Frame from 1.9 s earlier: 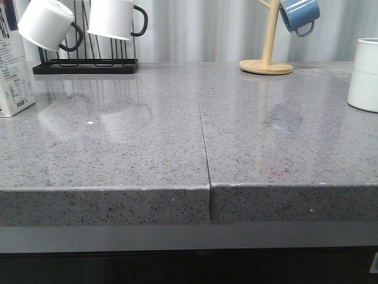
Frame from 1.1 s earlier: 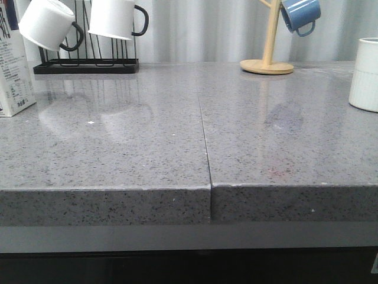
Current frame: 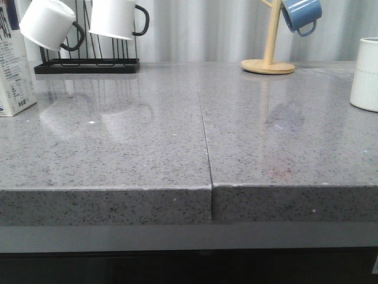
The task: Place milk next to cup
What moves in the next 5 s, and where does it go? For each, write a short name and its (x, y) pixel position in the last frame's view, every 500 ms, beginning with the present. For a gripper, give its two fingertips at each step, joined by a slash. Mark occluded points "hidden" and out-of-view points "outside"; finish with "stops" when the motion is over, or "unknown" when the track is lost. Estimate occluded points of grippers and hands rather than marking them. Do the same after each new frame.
white HOME mug: (376, 75) (376, 75) (376, 75) (371, 73) (348, 62) (324, 51) (272, 48) (217, 62) (212, 75) (210, 76) (214, 76)
robot's right gripper: outside outside outside outside outside outside (296, 34)/(298, 34) (242, 71)/(244, 71) (240, 80)/(242, 80) (235, 85)/(246, 85) (249, 75)/(264, 75)

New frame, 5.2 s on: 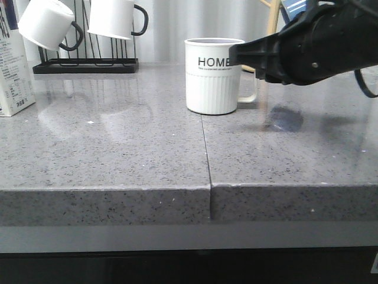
robot's left gripper: outside outside outside outside outside outside outside outside outside outside outside/(23, 67)
robot's right gripper: (257, 69)/(271, 69) (303, 47)/(320, 47) outside outside outside stops

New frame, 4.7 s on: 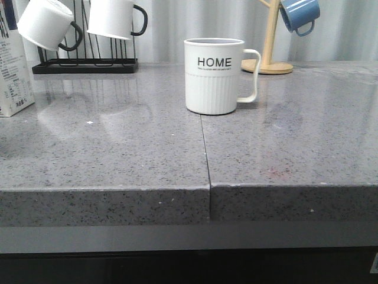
blue and white milk carton: (2, 54) (2, 54) (2, 54) (1, 52) (32, 39) (96, 33) (129, 38) (133, 44) (138, 50) stops
robot's left gripper: outside outside/(39, 66) (16, 79)/(53, 73) (22, 76)/(45, 73) (59, 64)/(80, 61) (145, 29)/(165, 23) (174, 58)/(195, 52) (176, 61)/(199, 54) (168, 55)/(212, 42) (121, 57)/(168, 42) outside

